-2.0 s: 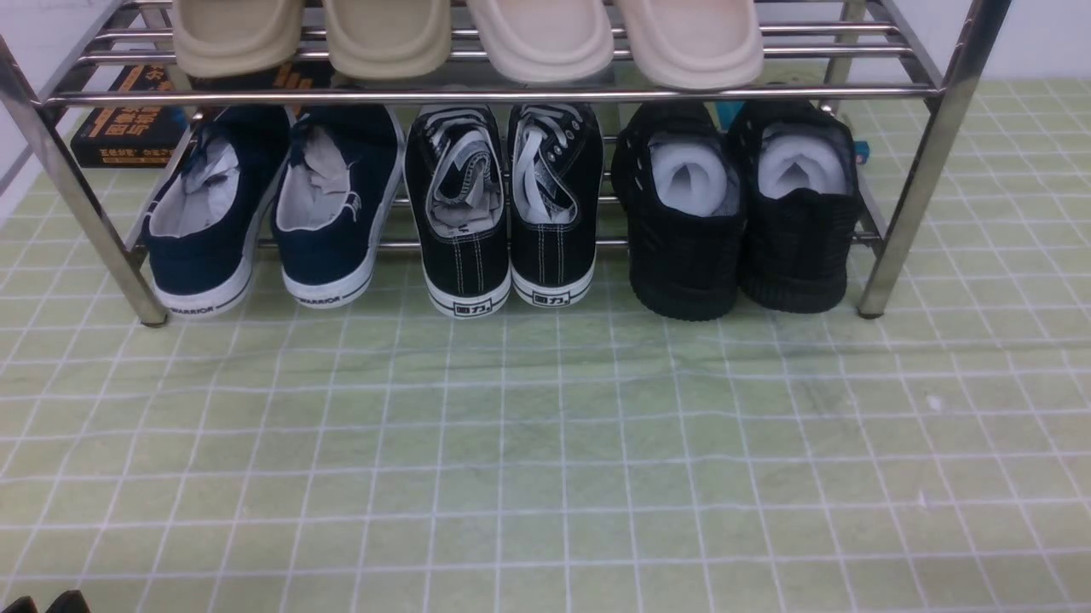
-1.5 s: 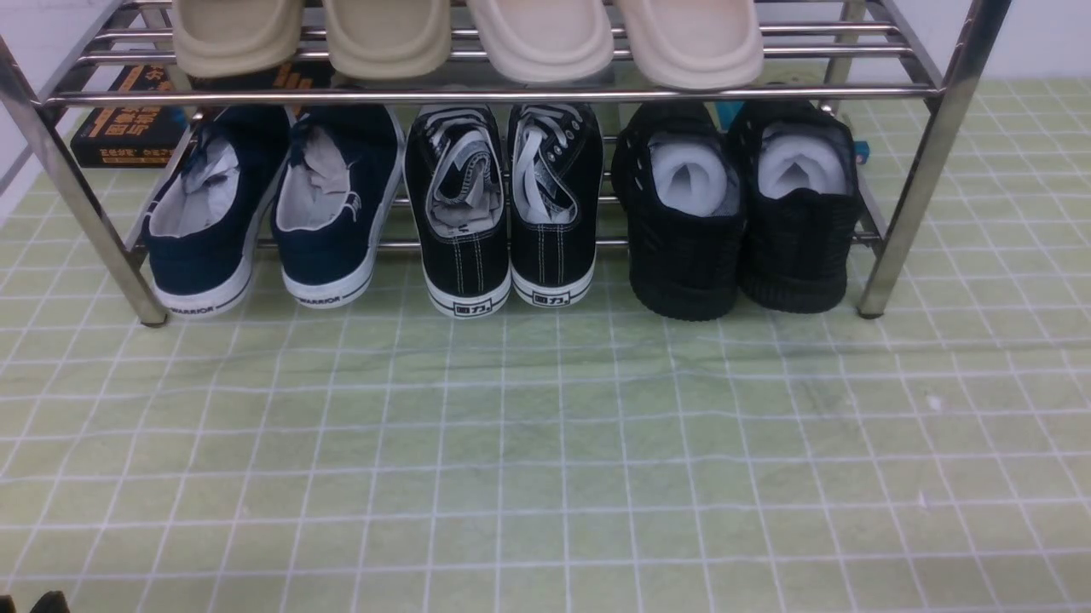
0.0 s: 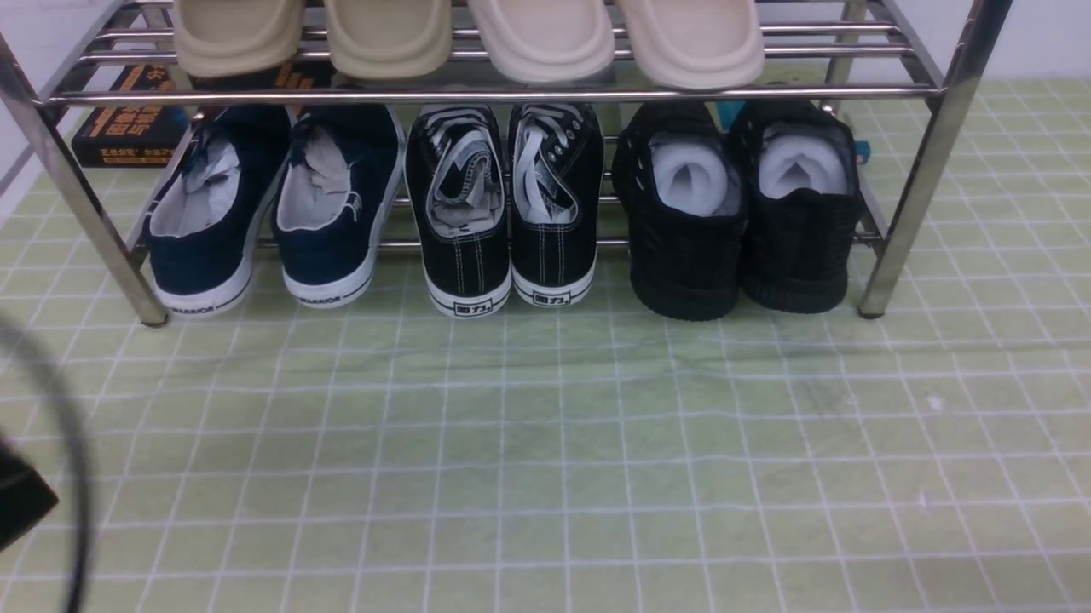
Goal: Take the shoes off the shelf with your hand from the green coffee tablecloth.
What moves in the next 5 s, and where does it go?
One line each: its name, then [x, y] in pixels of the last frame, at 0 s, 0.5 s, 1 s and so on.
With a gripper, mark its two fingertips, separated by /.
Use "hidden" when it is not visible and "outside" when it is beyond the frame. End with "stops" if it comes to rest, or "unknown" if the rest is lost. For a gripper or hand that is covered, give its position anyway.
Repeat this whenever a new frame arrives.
navy slip-on shoe: [216, 208] [216, 208] [216, 208] [216, 210] [200, 256] [158, 368] [116, 480] [166, 502] [279, 465] [353, 467] [404, 467]
robot's left gripper: [27, 493]/[30, 491] [112, 281]/[153, 268] [166, 212]/[226, 205] [190, 224]/[245, 222] [213, 235]/[218, 235] [97, 283]/[104, 283] [60, 410]/[68, 409] [197, 482]/[205, 481] [297, 440]/[305, 440] [391, 466]/[398, 467] [440, 481]/[447, 482]

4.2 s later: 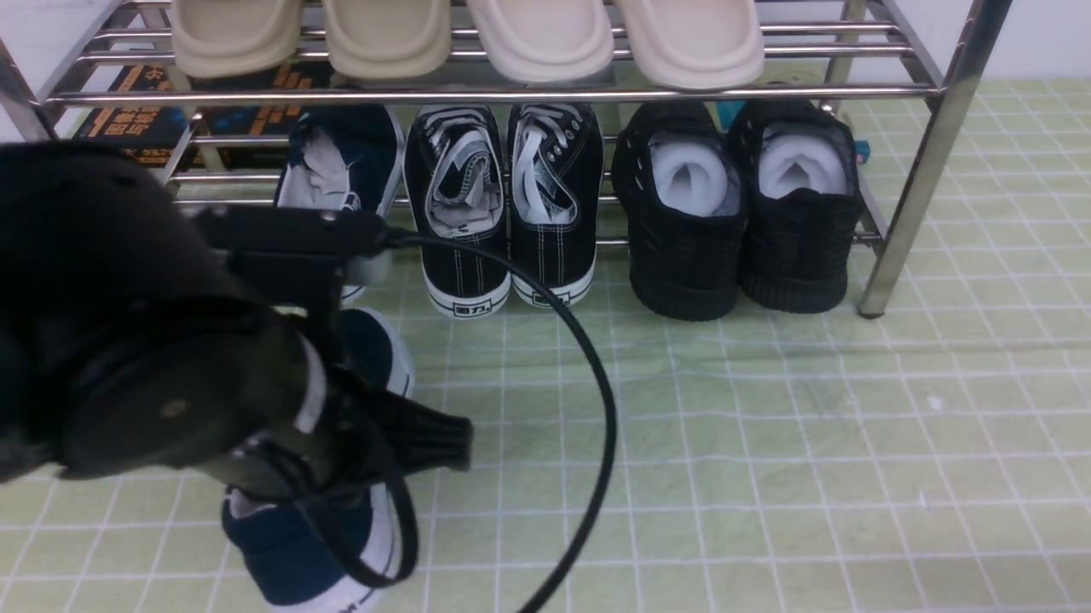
navy slip-on shoe: [322, 467] [373, 467] [415, 469] [419, 482] stops
navy slip-on shoe: [336, 201] [336, 201] [336, 201] hidden [336, 201] [336, 201] [336, 201] [337, 203] [280, 201] [184, 194] [338, 270]
robot's left gripper: [341, 459]/[348, 459] [420, 471]/[427, 472] [440, 488]/[450, 490] [433, 468]/[488, 476] [316, 272]/[317, 272] [267, 225]/[271, 225] [315, 196]/[358, 191] [334, 216]/[376, 216] [338, 231]/[344, 230] [198, 173]/[207, 171] [332, 224]/[341, 224]

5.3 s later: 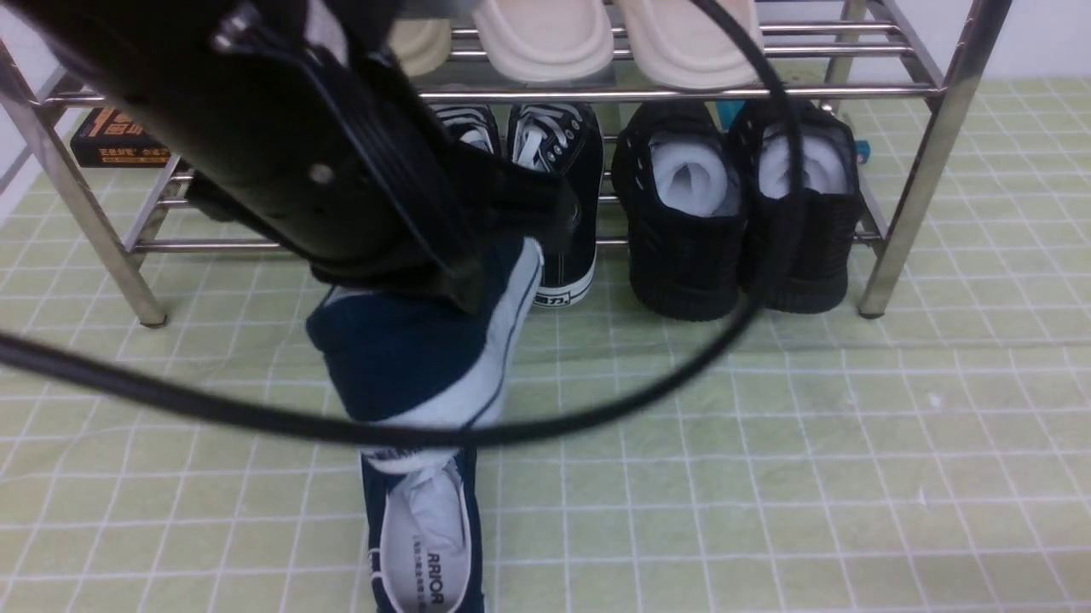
navy slip-on shoe: [430, 315] [496, 421] [590, 514] [605, 511] [598, 514] [581, 507] [571, 490] [562, 479] [561, 494] stops
robot's left gripper: [453, 284]/[463, 285] [544, 443]/[553, 445] [627, 504]/[637, 507] [646, 501]/[655, 504] [654, 521]/[662, 524] [633, 513]/[640, 515] [621, 501]/[628, 504] [605, 502]/[615, 505] [600, 519]/[652, 538] [628, 311]/[630, 312] [448, 436]/[450, 438]

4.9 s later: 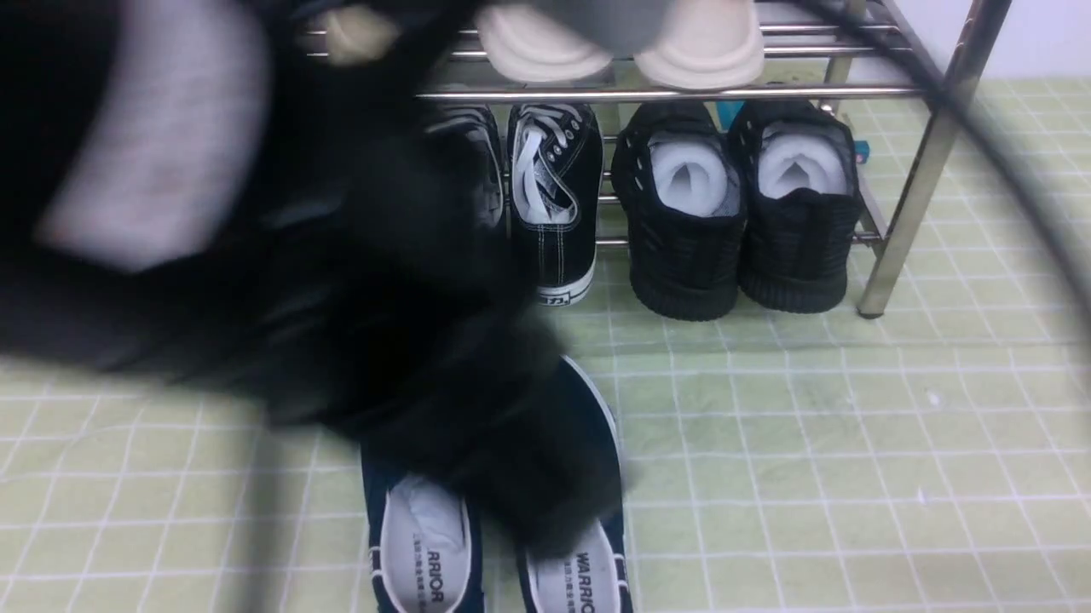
robot's left gripper: [539, 345]/[541, 346] [597, 609]/[601, 611] outside outside outside outside [223, 519]/[235, 527] outside/[59, 610] outside stops

